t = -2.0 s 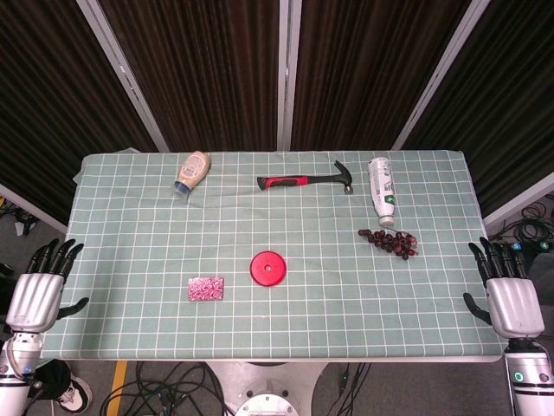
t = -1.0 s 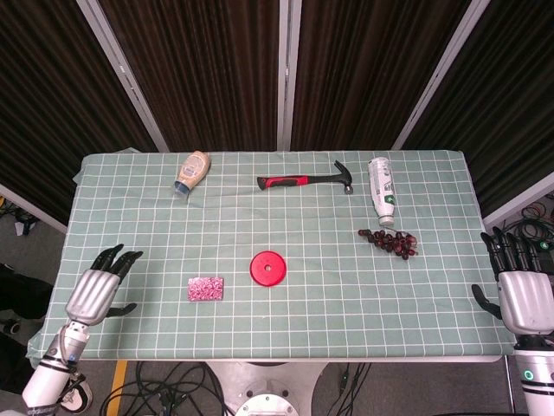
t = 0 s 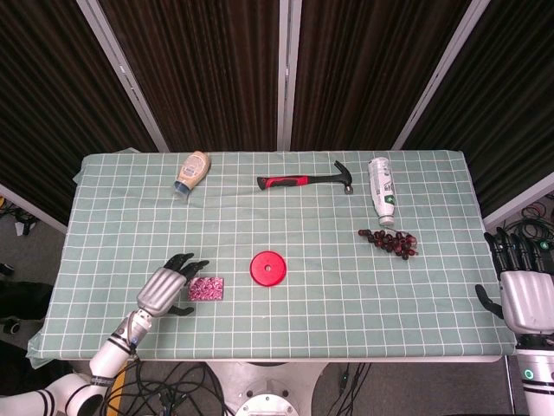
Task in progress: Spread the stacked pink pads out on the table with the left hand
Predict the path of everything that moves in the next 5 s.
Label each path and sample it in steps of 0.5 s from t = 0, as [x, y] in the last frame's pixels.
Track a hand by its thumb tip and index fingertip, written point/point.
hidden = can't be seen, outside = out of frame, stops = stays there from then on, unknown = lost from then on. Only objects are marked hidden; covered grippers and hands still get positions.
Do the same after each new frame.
pink patterned pad: [205, 289] [205, 289] [205, 289] [205, 289] [205, 288] [206, 287] [200, 278] [186, 257] [178, 253] stops
left robot hand: [194, 309]/[209, 262] [201, 306]/[215, 261] [204, 302]/[218, 261] [205, 302]/[219, 261] [207, 301]/[220, 263] [207, 300]/[219, 263] [201, 291]/[213, 254] [188, 270]/[195, 232] [181, 266]/[186, 227] [185, 274]/[193, 232] [195, 300]/[207, 257]

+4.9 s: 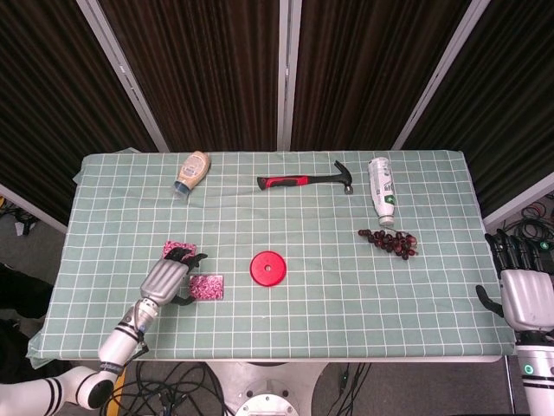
pink patterned pad: [206, 288] [206, 288] [206, 288] [206, 288] [206, 288] [206, 288] [207, 286] [209, 282] [223, 259] [230, 248] [230, 243]
left robot hand: [194, 298]/[207, 256] [200, 306]/[208, 263] [205, 304]/[214, 262] [206, 302]/[215, 259] [206, 301]/[214, 258] [207, 300]/[214, 257] [208, 298]/[214, 260] [209, 294]/[216, 256] [225, 272]/[230, 234] [231, 259]/[237, 224] [219, 261]/[226, 221]
right robot hand: [478, 286]/[486, 234] [479, 288]/[487, 236] [482, 289]/[491, 237] [484, 289]/[493, 237] [483, 289]/[491, 237] [483, 289]/[492, 237] [483, 289]/[492, 237] [483, 289]/[492, 237] [485, 289]/[494, 237] [491, 289]/[503, 237] [488, 288]/[499, 235]

